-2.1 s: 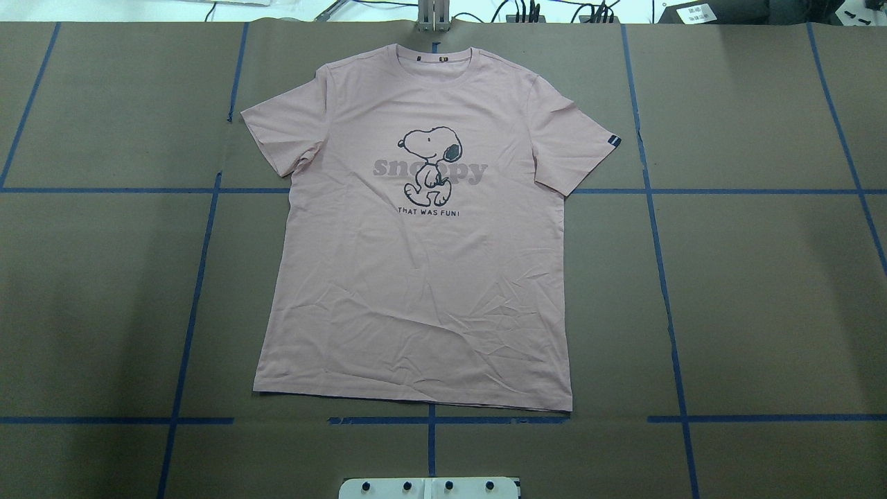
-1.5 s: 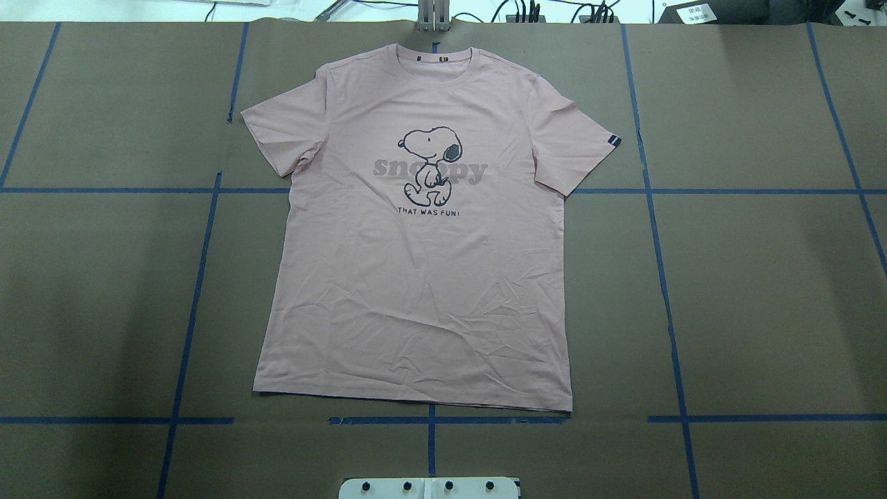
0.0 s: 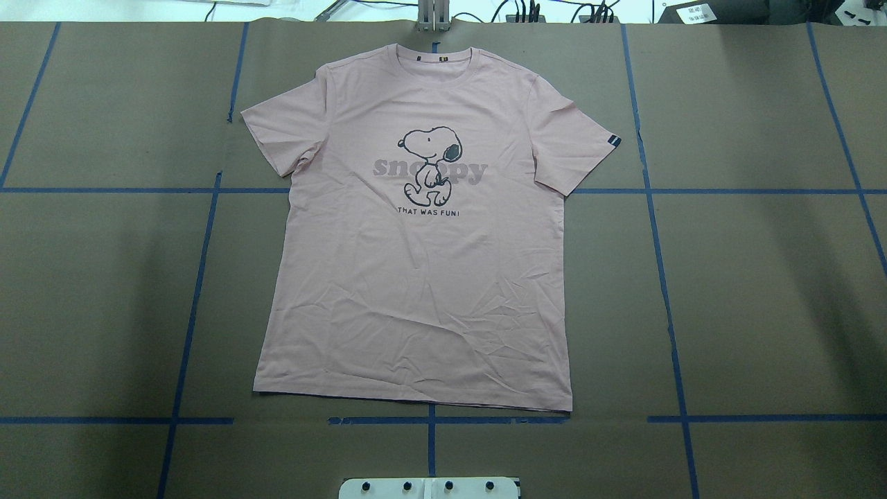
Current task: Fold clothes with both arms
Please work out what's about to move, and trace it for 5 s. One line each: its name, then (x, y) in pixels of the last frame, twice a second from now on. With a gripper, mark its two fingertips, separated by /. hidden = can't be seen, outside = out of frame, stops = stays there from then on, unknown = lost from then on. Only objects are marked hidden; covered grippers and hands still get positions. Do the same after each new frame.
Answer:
robot's left gripper: outside outside outside outside/(11, 37) outside/(20, 40) stops
robot's right gripper: outside outside (725, 55)/(780, 51) (630, 81)/(672, 82) (606, 117)/(641, 118) (603, 124)/(633, 125) (607, 130)/(632, 131) (603, 135)/(627, 136) (600, 138)/(624, 140) (604, 138)/(619, 139) (598, 128)/(599, 128)

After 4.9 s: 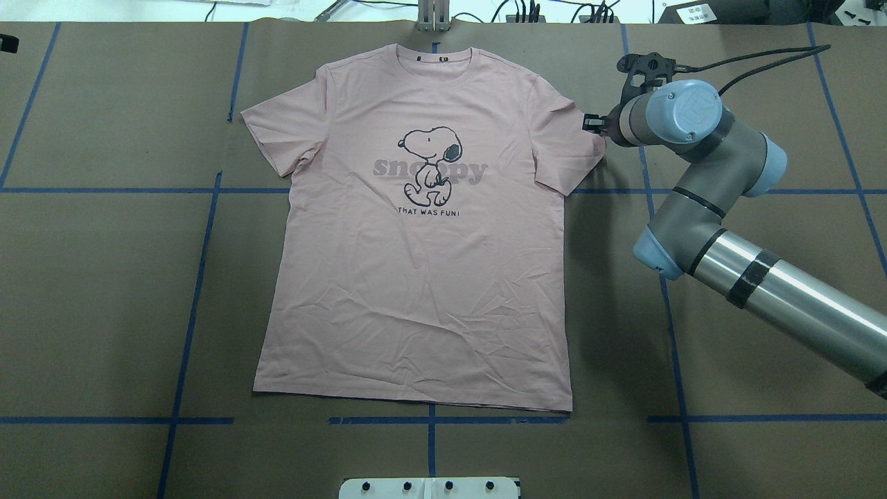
robot's left gripper: outside/(19, 46) outside/(19, 46) outside/(19, 46) outside/(19, 46) outside/(18, 48) outside/(18, 50) outside/(30, 49) (92, 42)/(137, 53) (185, 72)/(219, 73) (216, 88)/(245, 88) (227, 101)/(255, 103)
robot's right gripper: (601, 131)/(602, 131) (552, 118)/(553, 118) (513, 128)/(514, 128) (509, 130)/(510, 130) (511, 123)/(512, 124) (502, 119)/(515, 122) (494, 92)/(540, 95) (588, 55)/(639, 51) (636, 57)/(687, 51) (639, 59)/(690, 52) (641, 63)/(692, 56)

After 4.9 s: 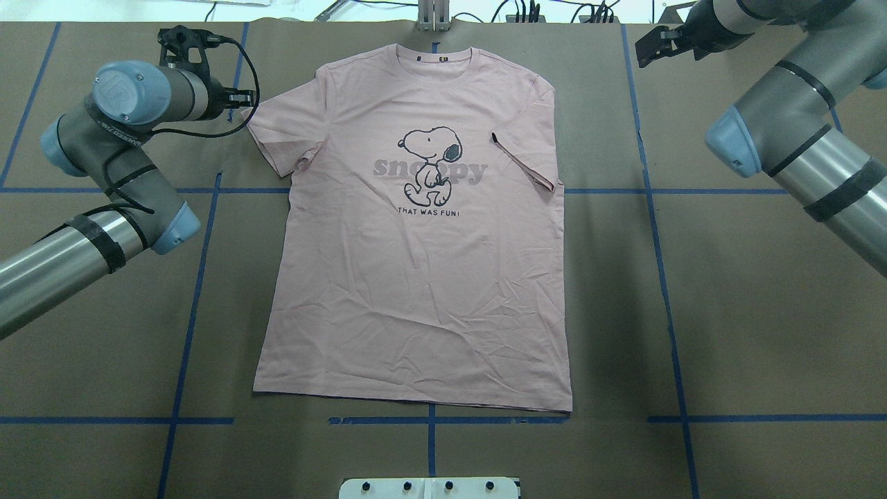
robot's left gripper: (226, 100)/(254, 101) (230, 107)/(256, 108) (238, 111)/(259, 112) (242, 113)/(260, 115) (256, 117)/(256, 117) (271, 104)/(271, 104) (314, 93)/(314, 93) (340, 94)/(347, 95) (317, 95)/(363, 102) (272, 130)/(325, 140) (243, 225)/(296, 230)
robot's right gripper: (641, 63)/(691, 56) (642, 63)/(693, 56) (642, 64)/(693, 57) (644, 65)/(695, 58) (645, 66)/(696, 59) (645, 65)/(696, 58) (646, 66)/(697, 59) (645, 66)/(696, 59) (617, 74)/(668, 71) (532, 183)/(589, 191) (510, 325)/(567, 338)

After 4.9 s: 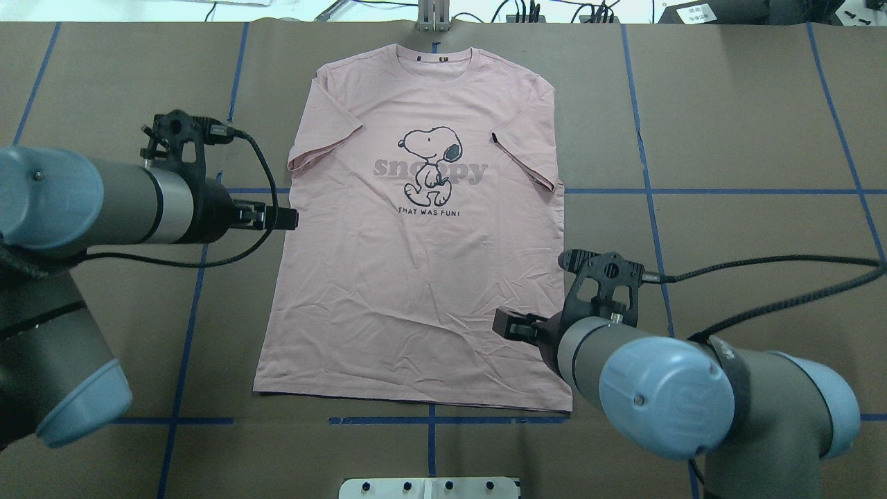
robot's left gripper: (244, 210)/(297, 216) (244, 313)/(293, 316) (246, 360)/(282, 362) (250, 373)/(277, 375) (257, 378)/(277, 380) (268, 381)/(271, 382) (275, 381)/(276, 381) stops
robot's right gripper: (509, 313)/(567, 326) (512, 352)/(568, 364) (512, 354)/(568, 366) (511, 354)/(568, 366) (512, 353)/(568, 365) (513, 352)/(569, 364) (532, 365)/(581, 375) (550, 388)/(581, 395) (553, 393)/(575, 398) (557, 392)/(579, 398) (561, 393)/(575, 398)

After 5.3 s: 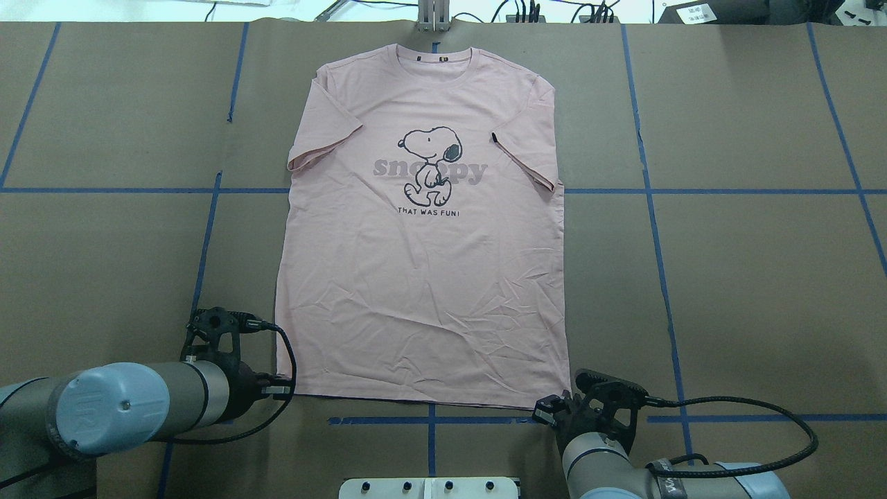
pink Snoopy T-shirt: (423, 234) (424, 234) (427, 234) (430, 252) (433, 249) (428, 207) (423, 187) (420, 176) stops
robot's left gripper: (282, 379)/(283, 380) (283, 379)/(284, 379) (287, 381)/(288, 381) (276, 355)/(277, 355) (252, 295)/(253, 295) (252, 163)/(253, 163) (266, 92)/(267, 92) (271, 77)/(272, 77) (264, 87)/(289, 91) (230, 134)/(278, 143) (274, 216)/(304, 218)
robot's right gripper: (562, 395)/(573, 398) (564, 399)/(565, 399) (563, 388)/(564, 388) (596, 368)/(598, 368) (617, 341)/(619, 341) (586, 191)/(588, 191) (558, 110)/(559, 110) (552, 94)/(553, 94) (538, 101)/(550, 102) (533, 106)/(581, 104) (537, 108)/(587, 106)

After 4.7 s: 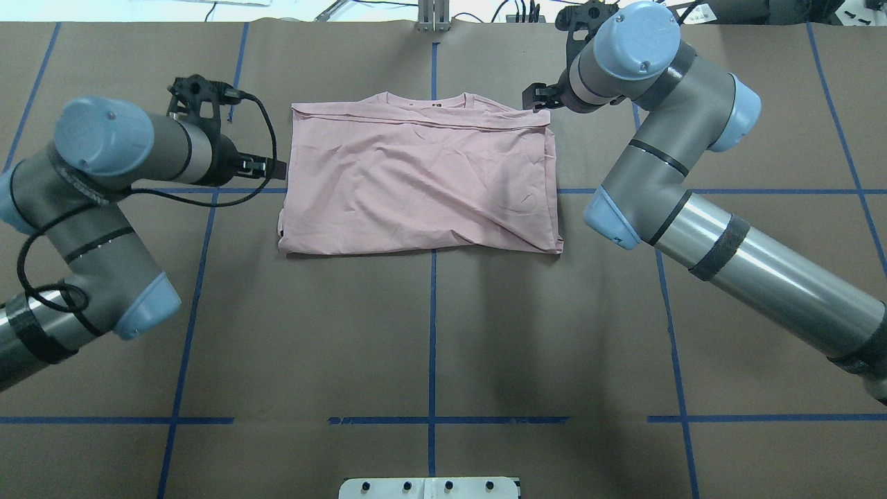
pink Snoopy T-shirt: (420, 176) (420, 176) (419, 176) (414, 176) (390, 175) (358, 159) (345, 148) stops
robot's left gripper: (240, 165)/(284, 172) (281, 229)/(310, 230) (285, 241)/(311, 243) (296, 245)/(297, 245) (234, 189)/(234, 189) (217, 98)/(218, 98) (215, 53)/(224, 56) (172, 34)/(214, 50) (170, 36)/(216, 52) (176, 45)/(221, 60) (179, 49)/(224, 63)
robot's right gripper: (535, 107)/(585, 105) (537, 109)/(587, 106) (539, 110)/(589, 107) (541, 111)/(591, 108) (542, 112)/(592, 109) (543, 112)/(593, 109) (539, 111)/(589, 109) (479, 111)/(527, 114) (416, 141)/(446, 146) (416, 162)/(442, 165) (422, 165)/(447, 167)

